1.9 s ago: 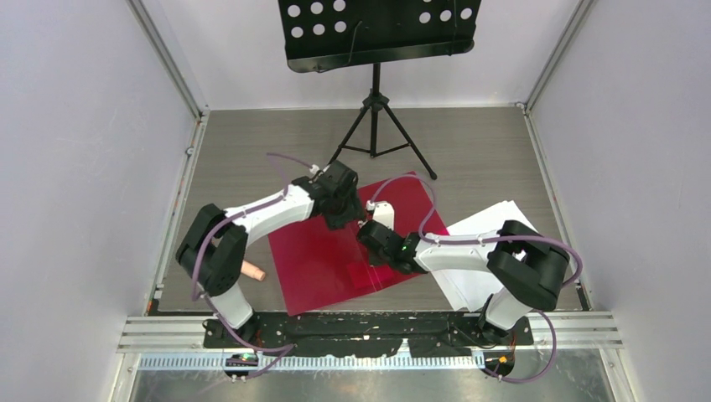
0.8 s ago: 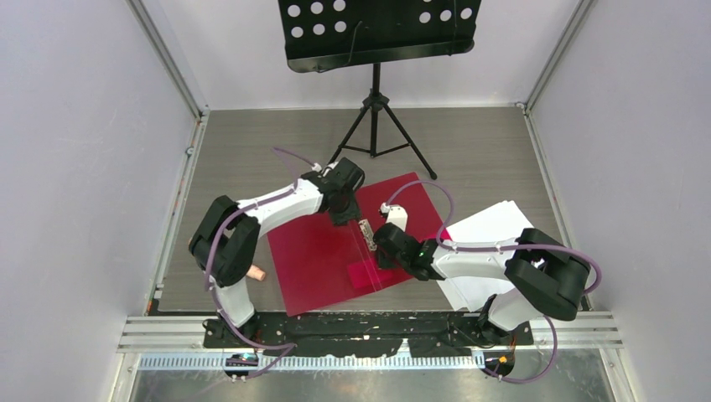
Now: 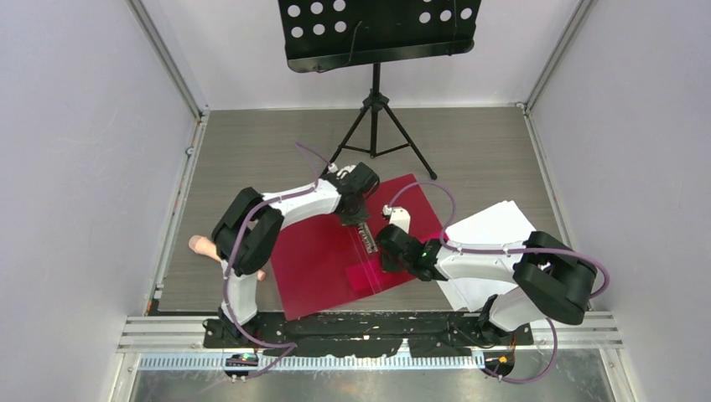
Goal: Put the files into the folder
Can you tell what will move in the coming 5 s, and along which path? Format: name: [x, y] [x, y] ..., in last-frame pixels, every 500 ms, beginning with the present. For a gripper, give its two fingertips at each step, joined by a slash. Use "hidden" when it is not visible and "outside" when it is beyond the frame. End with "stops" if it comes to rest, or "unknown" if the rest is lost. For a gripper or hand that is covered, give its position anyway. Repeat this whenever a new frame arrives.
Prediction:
red folder with metal clip: [354, 243] [337, 255] [335, 255] [334, 255] [333, 255] [333, 255] [335, 255] [341, 255] [340, 254] [342, 251] [345, 250]
robot's left gripper: [357, 224]/[358, 224] [338, 238]/[338, 238] [336, 240]/[337, 240] [336, 240]/[337, 240] [336, 240]/[337, 240] [336, 240]/[337, 240] [336, 240]/[336, 240] [336, 241]/[336, 241] [336, 241]/[337, 241] [348, 232]/[348, 232] [340, 209]/[357, 212]
robot's right gripper: [381, 259]/[382, 259] [368, 258]/[369, 258] [352, 258]/[353, 258] [352, 260]/[353, 259] [351, 259]/[352, 259] [354, 261]/[354, 261] [355, 262]/[356, 262] [368, 258]/[369, 258] [378, 257]/[388, 256] [360, 263]/[370, 261] [355, 243]/[363, 242]

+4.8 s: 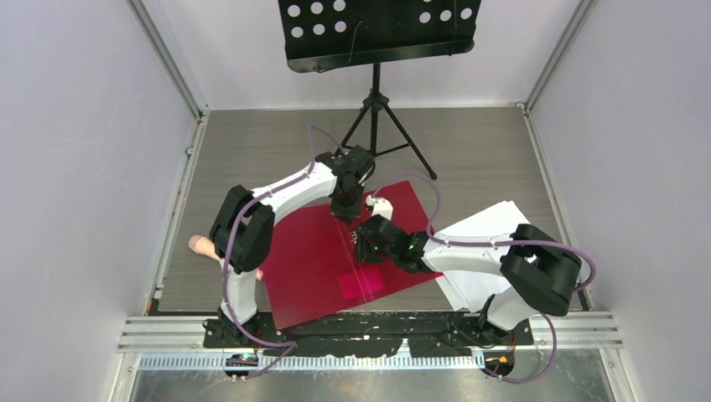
red folder with metal clip: [345, 250] [345, 250] [350, 254] [350, 254] [350, 254] [349, 254] [347, 252] [340, 249] [322, 243] stops
robot's left gripper: [349, 223]/[350, 223] [308, 195]/[334, 198] [306, 226]/[330, 229] [324, 240]/[349, 244] [385, 231]/[415, 241] [374, 261]/[402, 271] [354, 260]/[382, 270] [324, 239]/[352, 246] [310, 228]/[338, 239] [380, 189]/[409, 202] [421, 214]/[446, 224]
robot's right gripper: [355, 251]/[364, 250] [340, 219]/[344, 218] [340, 217]/[346, 217] [354, 195]/[372, 195] [442, 237]/[471, 253] [442, 247]/[468, 266] [437, 245]/[463, 263] [437, 247]/[463, 264] [443, 247]/[470, 265] [479, 249]/[502, 275] [485, 261]/[502, 290]

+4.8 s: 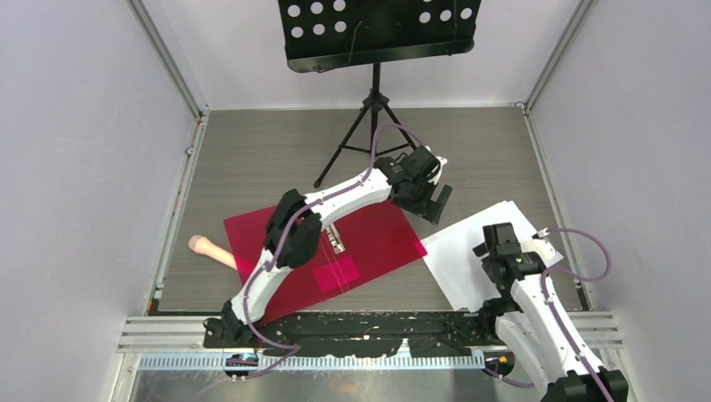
stack of white paper sheets: [490, 254] [488, 252] [468, 225] [468, 223] [469, 224] [471, 225] [471, 226] [469, 222] [466, 214] [460, 203] [442, 179]
robot's left gripper: [412, 210]/[437, 221] [430, 217]/[455, 226] [428, 212]/[453, 222] [409, 208]/[435, 216] [415, 217]/[437, 223] [417, 222]/[435, 227] [410, 223]/[432, 229] [411, 215]/[439, 225] [426, 222]/[449, 225] [433, 220]/[438, 220] [436, 192]/[439, 190]
robot's right gripper: [484, 256]/[503, 284] [484, 260]/[501, 288] [471, 229]/[488, 255] [469, 227]/[487, 253] [469, 227]/[488, 252] [469, 228]/[488, 254] [470, 228]/[489, 253] [481, 226]/[499, 252] [470, 207]/[485, 230] [467, 214]/[484, 237] [458, 207]/[469, 230]

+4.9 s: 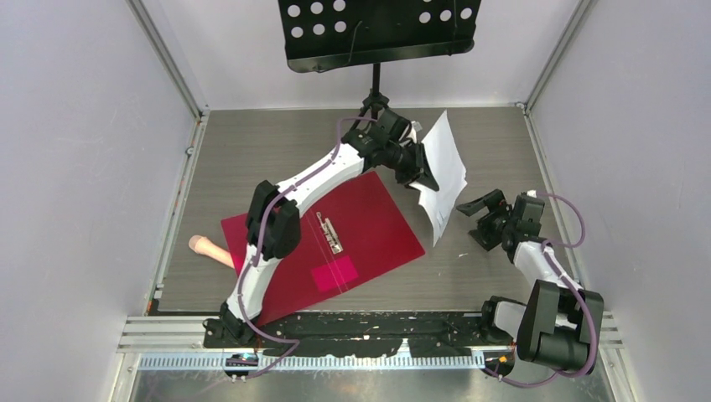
stack of white paper sheets: [442, 178] [439, 191] [436, 198] [432, 203] [429, 206] [424, 226] [419, 249] stops
robot's left gripper: [436, 191]/[439, 189] [426, 201]/[429, 198] [422, 199]/[425, 196] [417, 207]/[419, 204] [407, 221]/[411, 217] [335, 239]/[363, 238] [330, 243]/[356, 245] [315, 229]/[336, 223] [314, 218]/[328, 212] [316, 217]/[323, 215] [324, 219]/[325, 219]
robot's right gripper: [458, 207]/[470, 230] [449, 204]/[455, 227] [449, 212]/[451, 238] [446, 201]/[444, 226] [445, 204]/[444, 208] [424, 201]/[424, 202] [440, 233]/[440, 233] stops

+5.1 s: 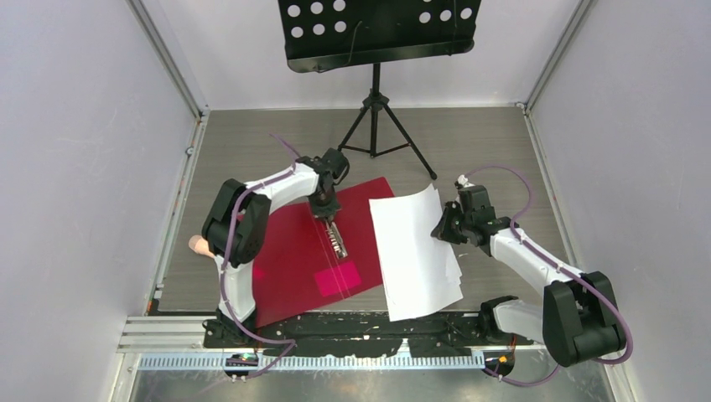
red folder with metal clip: [325, 247] [343, 267] stops
stack of white paper sheets: [416, 254] [411, 252] [399, 256] [399, 259] [399, 260] [399, 258] [399, 253] stops
robot's left gripper: [329, 222]/[329, 221] [350, 239]/[351, 239] stops
robot's right gripper: [433, 234]/[433, 234] [427, 230]/[428, 230] [410, 234]/[411, 234] [403, 234]/[418, 238] [414, 253]/[414, 254] [416, 248]/[416, 249] [415, 242]/[416, 243] [411, 240]/[412, 240] [421, 248]/[422, 248] [417, 248]/[417, 248] [407, 245]/[408, 245]

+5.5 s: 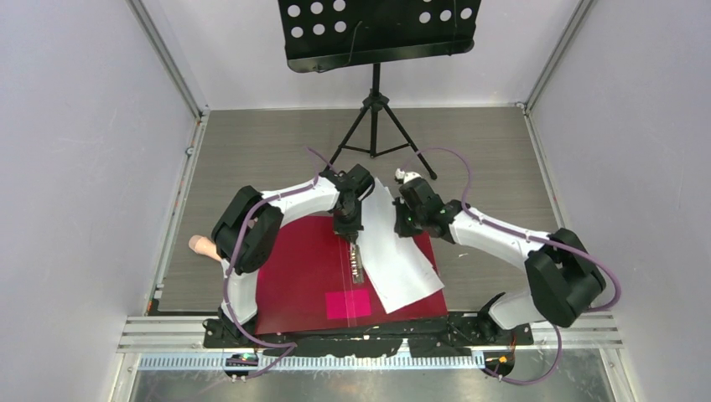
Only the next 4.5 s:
robot's left gripper: [354, 242]/[354, 242] [353, 242]/[354, 242] [353, 242]/[354, 242] [353, 242]/[354, 242] [353, 242]/[354, 242] [355, 238]/[356, 238] [355, 238]/[356, 238] [355, 238]/[356, 238] [353, 238]/[354, 238] [336, 217]/[361, 222]
robot's right gripper: [396, 230]/[396, 229] [394, 235]/[398, 235] [400, 254]/[418, 253] [400, 254]/[426, 253] [410, 249]/[440, 250] [403, 252]/[434, 253] [404, 228]/[434, 230] [403, 226]/[432, 229] [399, 227]/[429, 230] [400, 220]/[430, 221]

